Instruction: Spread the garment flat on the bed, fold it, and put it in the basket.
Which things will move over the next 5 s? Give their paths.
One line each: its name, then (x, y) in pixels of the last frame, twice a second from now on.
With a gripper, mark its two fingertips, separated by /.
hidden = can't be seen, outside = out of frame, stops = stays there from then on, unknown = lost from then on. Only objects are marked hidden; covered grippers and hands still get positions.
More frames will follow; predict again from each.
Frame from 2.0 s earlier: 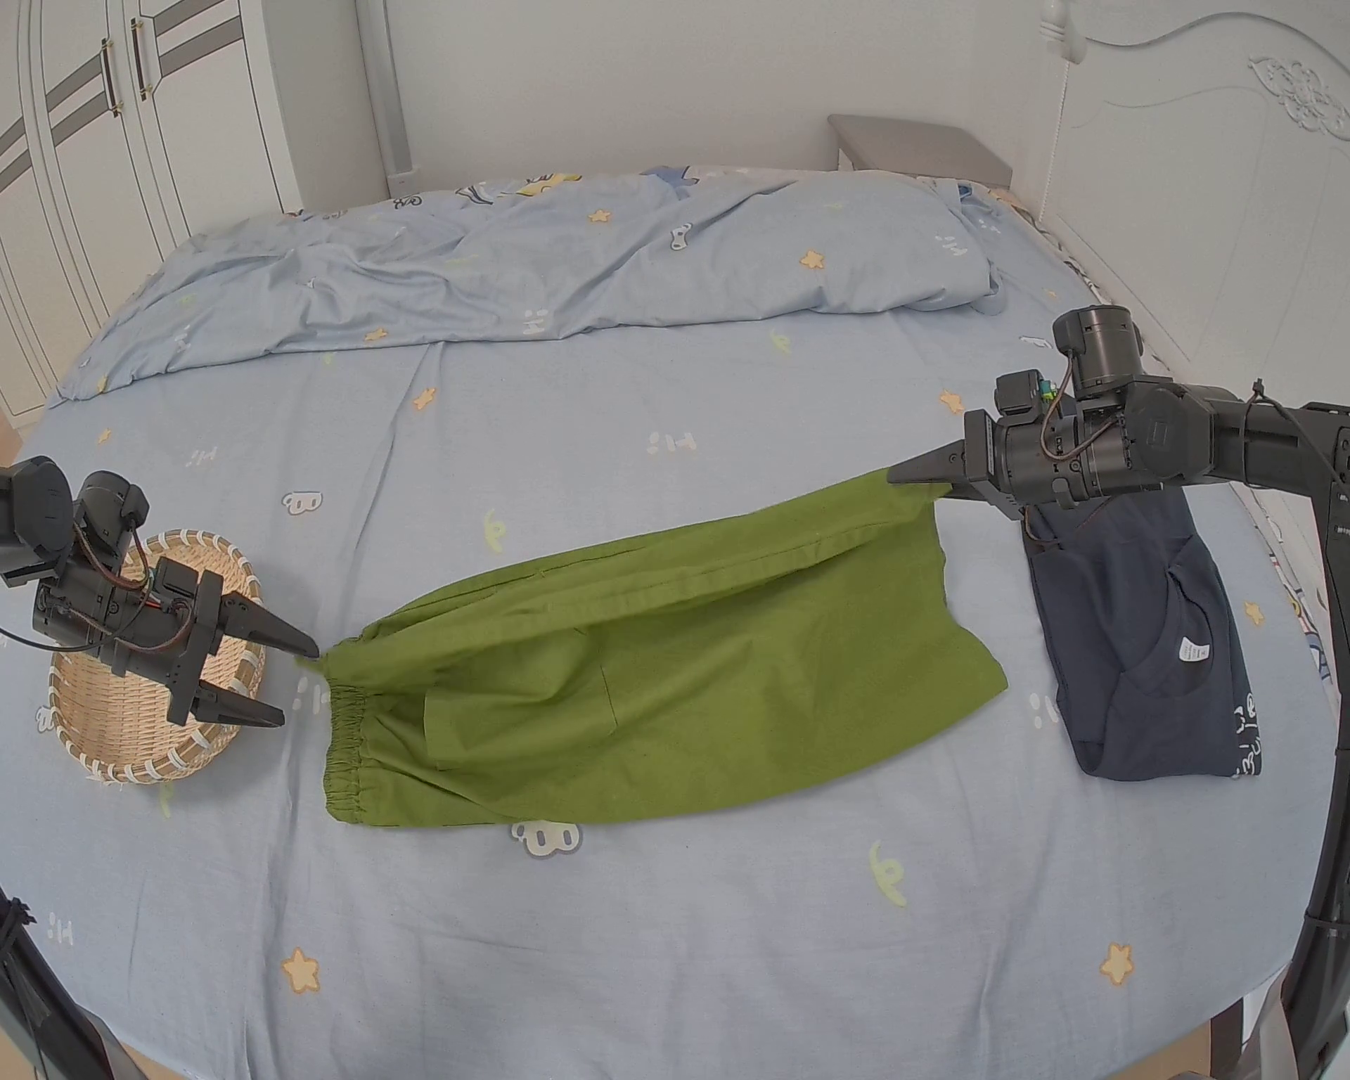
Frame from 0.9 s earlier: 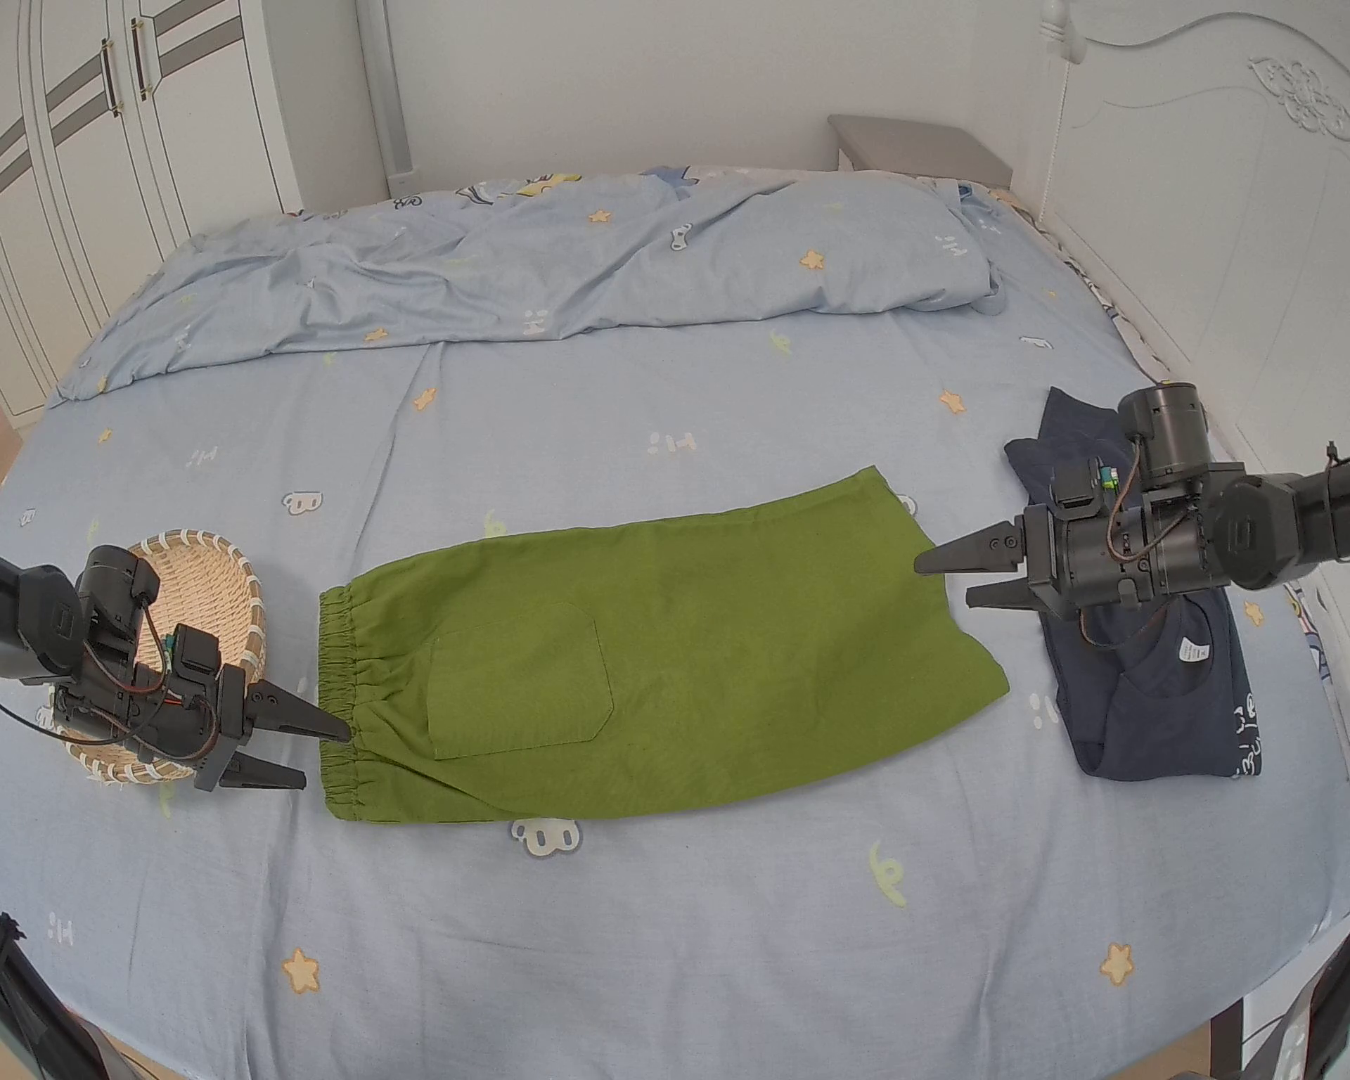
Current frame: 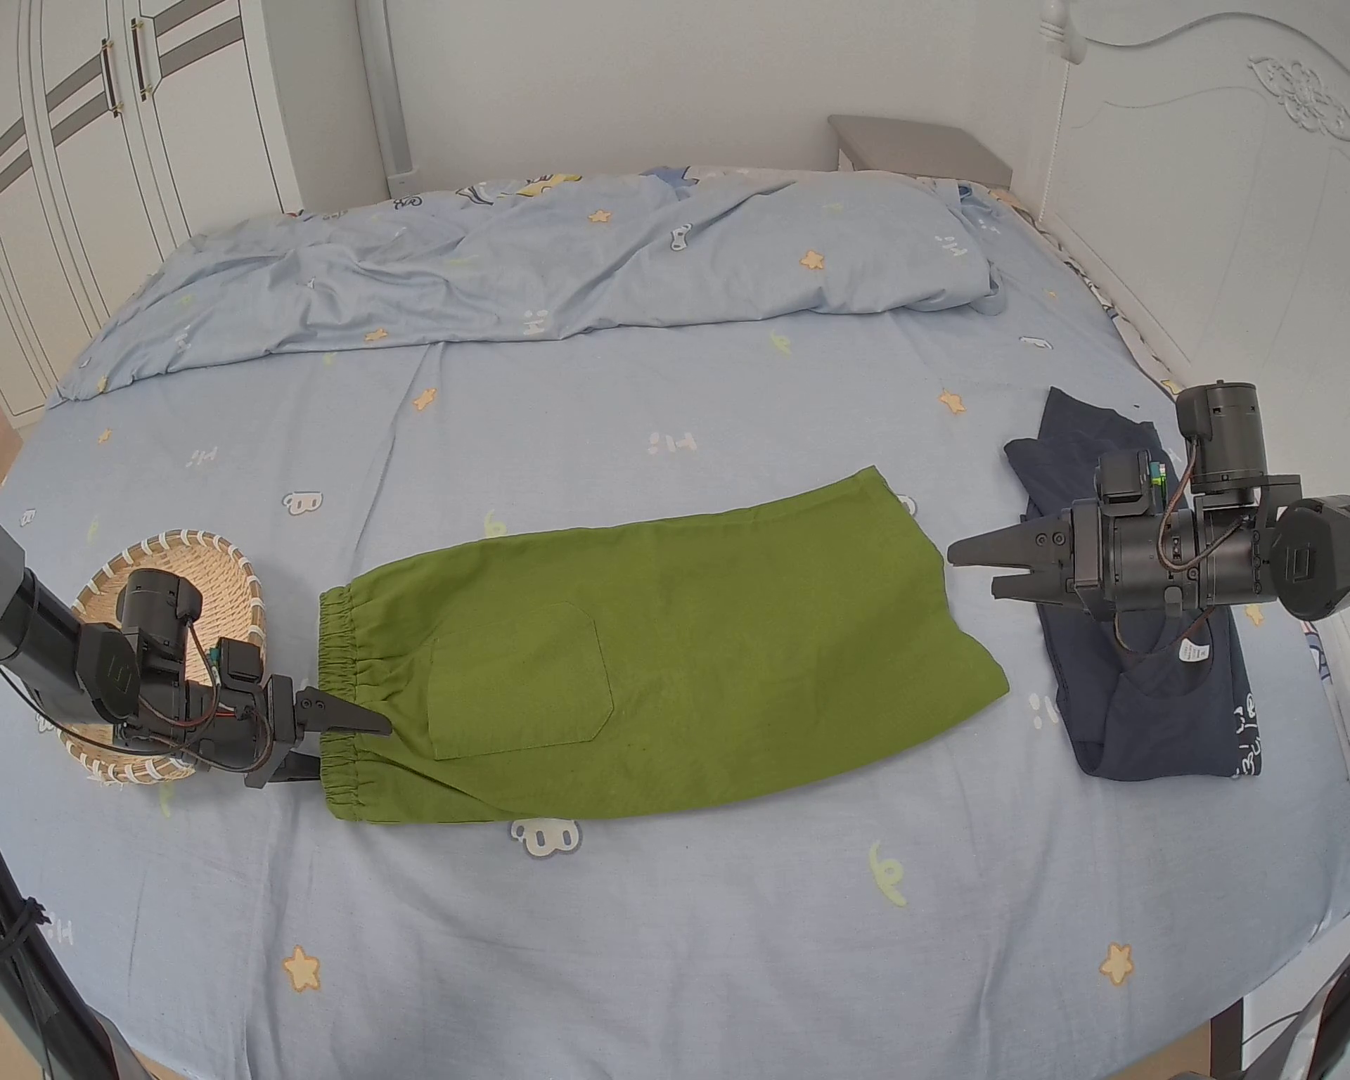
green shorts: (662, 660) (662, 660) (662, 660) (654, 655) (651, 652) (650, 654) (650, 654) (650, 654) (650, 654) (651, 654) (661, 692)
robot's left gripper: (339, 761)/(380, 720) (356, 743)/(396, 695) (375, 729)/(381, 721) (362, 702)/(367, 692) (355, 693)/(361, 683) (359, 694)/(365, 685) (358, 693)/(363, 683) (355, 692)/(361, 682) (355, 692)/(360, 683) (354, 692)/(359, 683) (345, 712)/(351, 702)
robot's right gripper: (947, 555)/(988, 586) (961, 544)/(1000, 577) (962, 544)/(1000, 577) (971, 559)/(1012, 582) (927, 616)/(970, 637) (909, 644)/(952, 664) (885, 664)/(929, 682) (894, 663)/(928, 679) (902, 662)/(927, 673) (918, 654)/(922, 655) (949, 676)/(953, 677)

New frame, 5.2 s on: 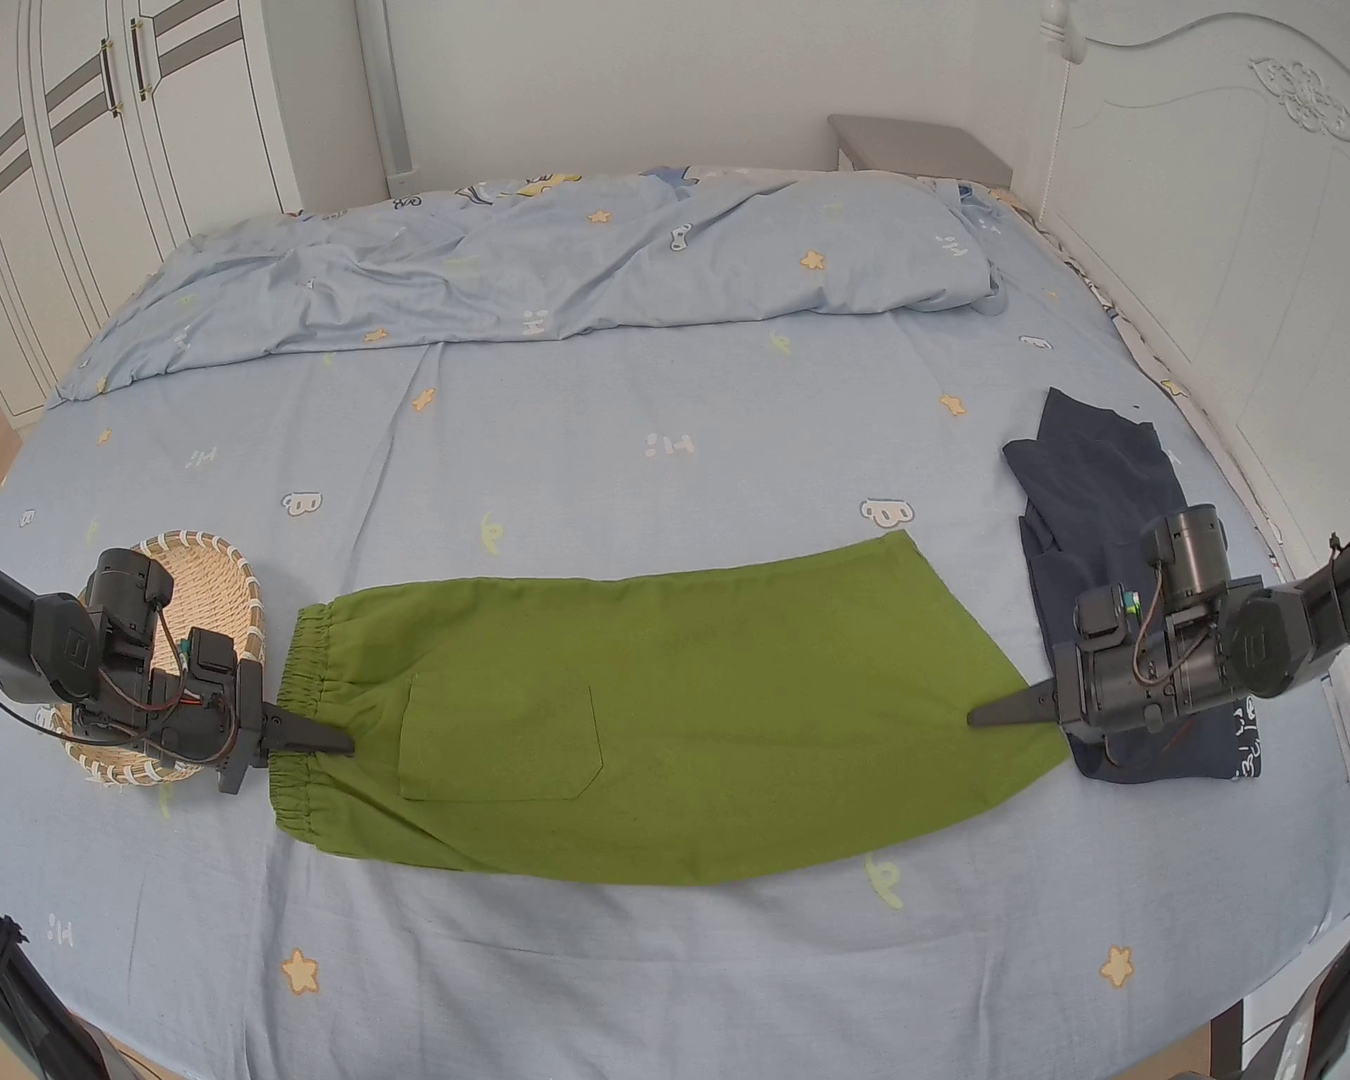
green shorts: (667, 717) (662, 833) (634, 845) (607, 856) (584, 861) (584, 844) (584, 827) (635, 846) (675, 865) (694, 886) (694, 883)
robot's left gripper: (337, 746)/(343, 737) (300, 829)/(306, 823) (303, 854)/(308, 849) (282, 839)/(289, 835) (205, 788)/(214, 786) (205, 763)/(216, 761) (286, 691)/(303, 691) (462, 757)/(486, 759) (605, 836)/(633, 844) (670, 828)/(835, 877) (749, 766)/(920, 782)
robot's right gripper: (966, 716)/(970, 718) (991, 894)/(995, 894) (975, 962)/(981, 958) (985, 901)/(1023, 886) (1052, 683)/(1078, 693) (1071, 657)/(1093, 666) (1076, 654)/(1098, 664) (1071, 664)/(1093, 673) (1068, 670)/(1091, 679) (1065, 674)/(1090, 683) (1055, 681)/(1081, 689)

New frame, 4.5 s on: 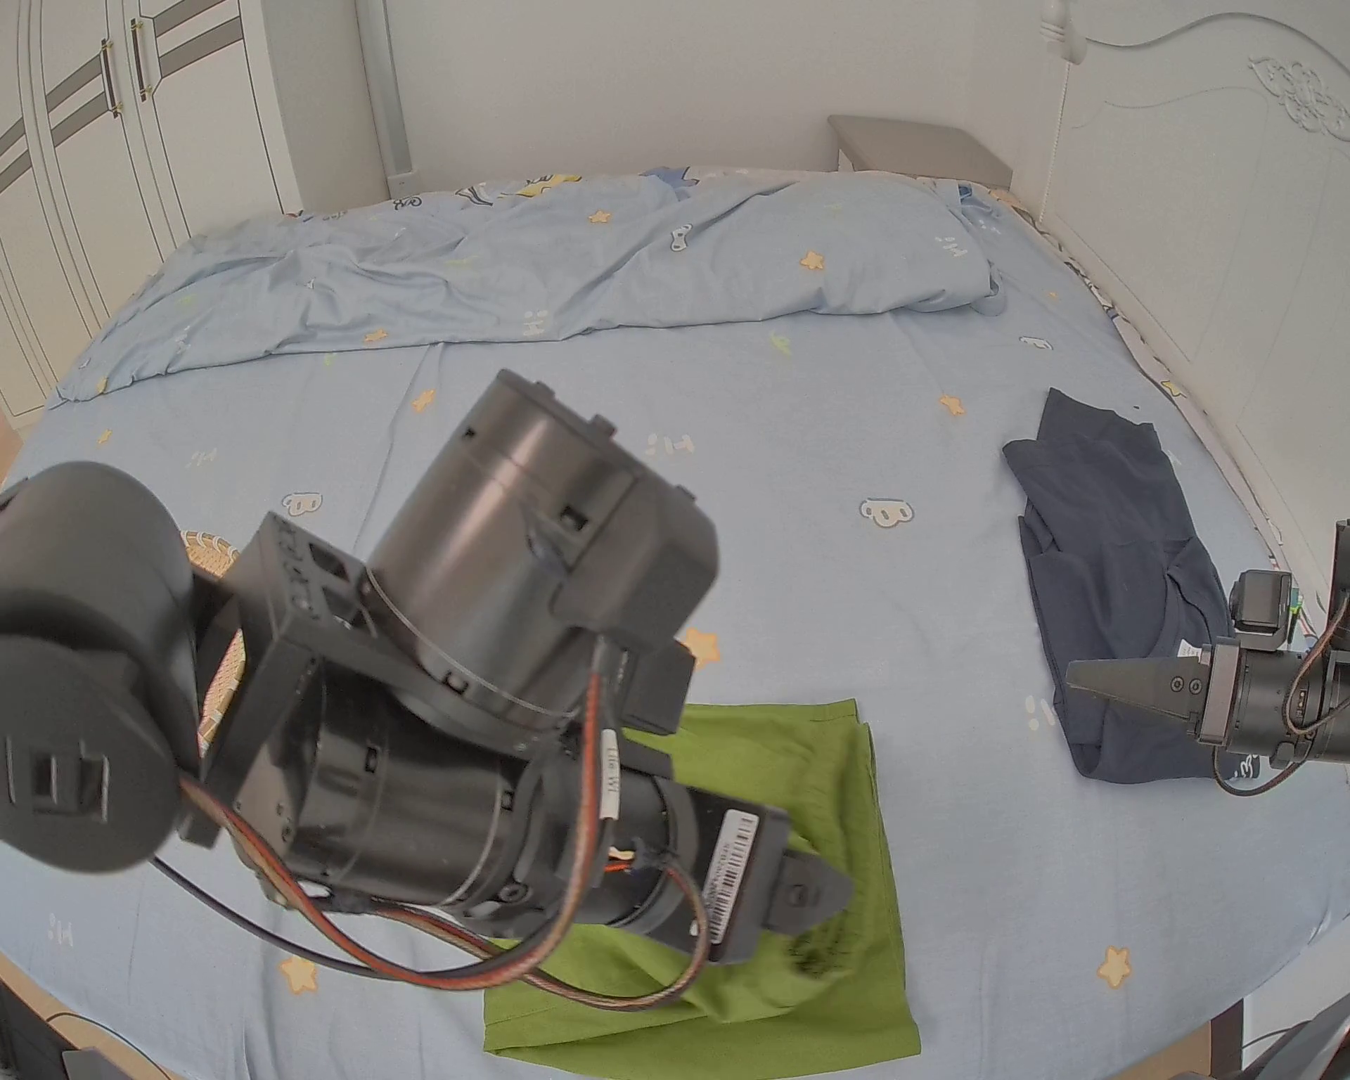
green shorts: (694, 886) (694, 883) (694, 882) (694, 882) (697, 882) (677, 859) (575, 767) (478, 683) (459, 674) (471, 684) (461, 644)
robot's left gripper: (670, 828)/(835, 877) (749, 766)/(920, 782) (480, 782)/(557, 760) (500, 865)/(569, 852) (567, 878)/(636, 855) (603, 847)/(608, 843) (520, 722)/(527, 717) (417, 587)/(423, 582) (429, 591)/(435, 586) (448, 613)/(455, 608) (457, 536)/(464, 532)
robot's right gripper: (1065, 674)/(1090, 683) (1055, 681)/(1081, 689) (1040, 702)/(1069, 700) (1039, 713)/(1067, 705) (1037, 714)/(1065, 706) (1033, 713)/(1063, 707) (1038, 703)/(1068, 701) (1028, 709)/(1062, 708) stops

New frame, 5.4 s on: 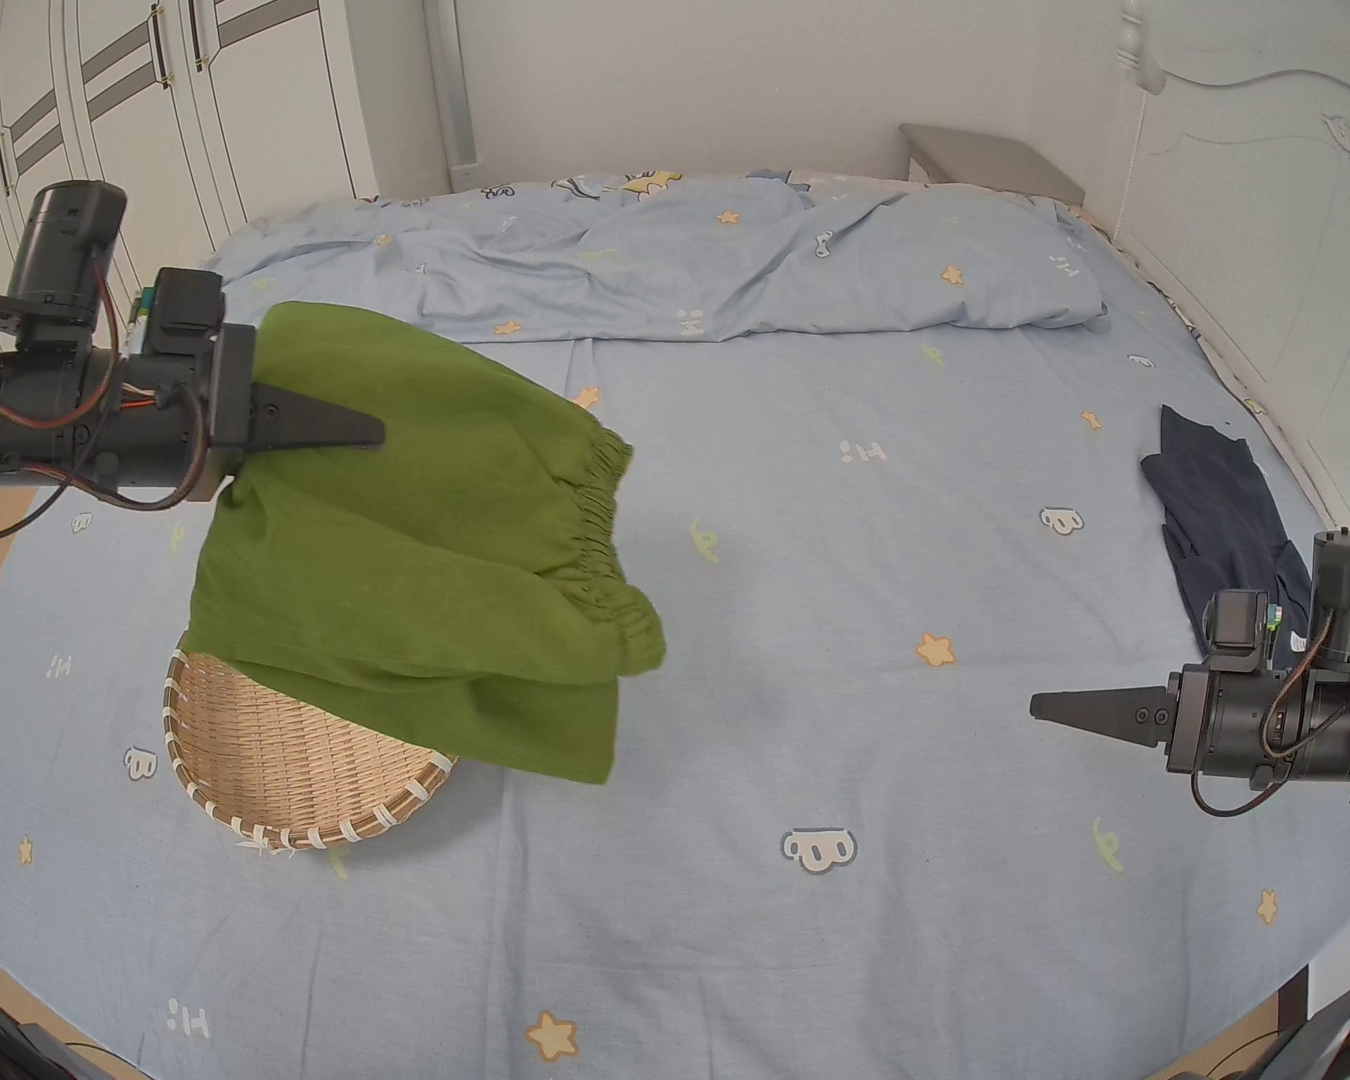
green shorts: (418, 540) (385, 595) (352, 650) (335, 664) stops
robot's left gripper: (367, 422)/(373, 417) (280, 470)/(286, 465) (252, 615)/(258, 611) (259, 681)/(266, 678) (223, 686)/(291, 664) (154, 624)/(241, 599) (55, 644)/(147, 623) outside/(67, 862) (64, 905)/(152, 956) (64, 906)/(163, 964) (65, 906)/(161, 963)
robot's right gripper: (1028, 706)/(1064, 706) (1029, 705)/(1064, 704) (1031, 707)/(1065, 704) (1031, 709)/(1065, 705) (1030, 709)/(1065, 706) (1040, 700)/(1073, 696) (1142, 798)/(1165, 743) (1218, 1002)/(1245, 896) (1252, 922)/(1317, 861) (1269, 901)/(1338, 860) (1240, 950)/(1315, 863)

